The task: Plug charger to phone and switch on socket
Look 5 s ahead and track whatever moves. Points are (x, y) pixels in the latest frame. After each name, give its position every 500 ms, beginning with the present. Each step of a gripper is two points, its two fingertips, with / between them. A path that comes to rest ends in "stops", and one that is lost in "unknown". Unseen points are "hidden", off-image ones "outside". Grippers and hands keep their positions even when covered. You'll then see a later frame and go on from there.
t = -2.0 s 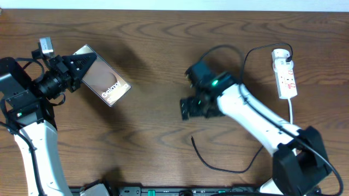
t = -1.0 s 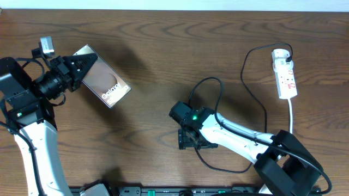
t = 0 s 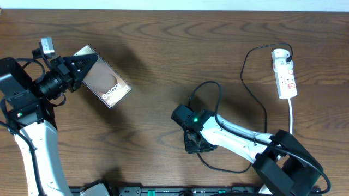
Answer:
Galaxy phone: (100, 76) (100, 76) (100, 76) (100, 76) (100, 76) (100, 76) (101, 78) (103, 79) (109, 80) (115, 77) (118, 73)
black charger cable: (261, 105) (261, 105) (261, 105) (261, 105) (261, 104) (254, 102) (248, 102) (243, 102) (237, 101) stops
robot's left gripper: (96, 57)/(96, 56) (96, 57)/(96, 56) (96, 57)/(96, 56) (96, 57)/(96, 56) (96, 57)/(96, 56) (96, 57)/(96, 56) (96, 57)/(96, 57) (100, 60)/(100, 59) (108, 59)/(108, 59) (110, 54)/(110, 54) (117, 53)/(117, 52)
robot's right gripper: (193, 149)/(203, 148) (192, 148)/(200, 146) (192, 147)/(197, 146) (194, 147)/(194, 147) (196, 145)/(196, 145) (174, 108)/(174, 108) (179, 111)/(179, 111) (164, 111)/(164, 111) (153, 114)/(153, 114) (152, 115)/(152, 115) (150, 114)/(150, 114)

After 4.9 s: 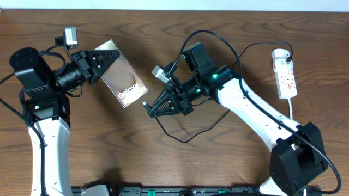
Galaxy phone: (118, 73) (118, 72) (116, 71) (113, 69) (112, 69) (112, 69) (112, 69) (112, 70) (113, 74) (116, 76) (118, 74)
black charger cable: (235, 101) (235, 101) (238, 102) (251, 100) (259, 101) (253, 100) (242, 100) (231, 102) (228, 102) stops
robot's left gripper: (117, 53)/(118, 52) (117, 51)/(117, 51) (117, 50)/(117, 50) (109, 48)/(109, 48) (109, 49)/(109, 49) (109, 49)/(109, 49) (109, 48)/(109, 48) (111, 49)/(111, 49) (114, 54)/(114, 54) (120, 54)/(120, 54) (120, 53)/(120, 53)
robot's right gripper: (150, 114)/(150, 114) (150, 113)/(150, 113) (149, 111)/(149, 111) (185, 114)/(185, 114) (198, 138)/(198, 138) (193, 129)/(193, 129) (155, 103)/(155, 103) (146, 123)/(146, 123) (143, 123)/(143, 123) (140, 119)/(140, 119) (142, 118)/(142, 118)

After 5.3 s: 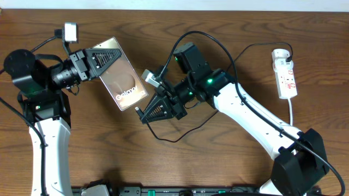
robot's right gripper: (143, 120)/(143, 120) (144, 121)/(144, 121) (145, 118)/(145, 118) (144, 117)/(144, 117) (144, 117)/(144, 117) (144, 117)/(144, 117) (145, 116)/(145, 116) (145, 115)/(145, 115) (144, 114)/(144, 114) (142, 112)/(142, 112) (142, 110)/(142, 110)

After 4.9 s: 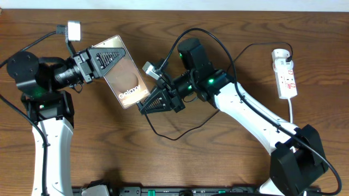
Galaxy phone: (121, 72) (123, 78) (113, 79) (105, 89) (115, 109) (120, 119) (121, 122) (121, 124) stops
black charger cable: (227, 100) (228, 100) (223, 100) (221, 102) (235, 106) (240, 109) (240, 109) stops
robot's left gripper: (124, 51)/(124, 51) (128, 58)/(128, 59) (105, 55)/(106, 55) (98, 67)/(98, 67) (112, 97)/(112, 97) (112, 111)/(112, 111) (111, 113)/(112, 111) (111, 115)/(114, 108) (113, 118)/(116, 110) (112, 121)/(115, 112) (111, 124)/(115, 111)
robot's right gripper: (142, 111)/(142, 111) (148, 113)/(140, 99) (152, 95)/(153, 83) (180, 85)/(202, 85) (190, 77)/(215, 76) (197, 84)/(222, 82) stops

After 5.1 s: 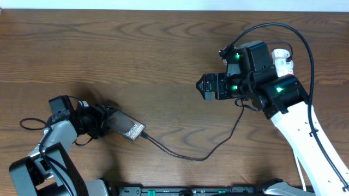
robot's left gripper: (111, 124)/(115, 111) (111, 129)/(115, 114) (110, 133)/(115, 116) (95, 145)/(104, 126) (84, 119)/(101, 103) (89, 91)/(111, 79) (103, 74)/(128, 62) (103, 77)/(128, 64) (101, 79)/(127, 66) stops
robot's right gripper: (198, 85)/(224, 83) (198, 85)/(224, 83) (198, 86)/(224, 84) (199, 86)/(226, 84) (234, 71)/(263, 75) (310, 54)/(343, 67) (307, 49)/(334, 59) (294, 57)/(313, 65) (285, 62)/(301, 69) (273, 64)/(290, 69) (273, 64)/(291, 70)

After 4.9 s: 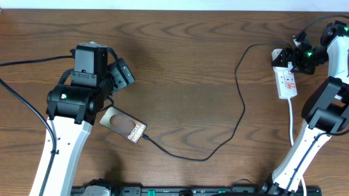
robot's left gripper: (101, 81)/(127, 68) (101, 82)/(127, 69) (100, 82)/(126, 69) (99, 83)/(125, 70) (99, 85)/(125, 72) (99, 85)/(125, 72) (99, 85)/(125, 72) (99, 85)/(125, 72) (99, 85)/(125, 72) (94, 91)/(122, 80) (86, 96)/(110, 88)
robot's right gripper: (273, 64)/(291, 70) (273, 64)/(291, 70) (272, 64)/(290, 71) (272, 64)/(289, 71) (271, 64)/(288, 72) (283, 60)/(302, 70) (317, 47)/(348, 63) (323, 50)/outside stops

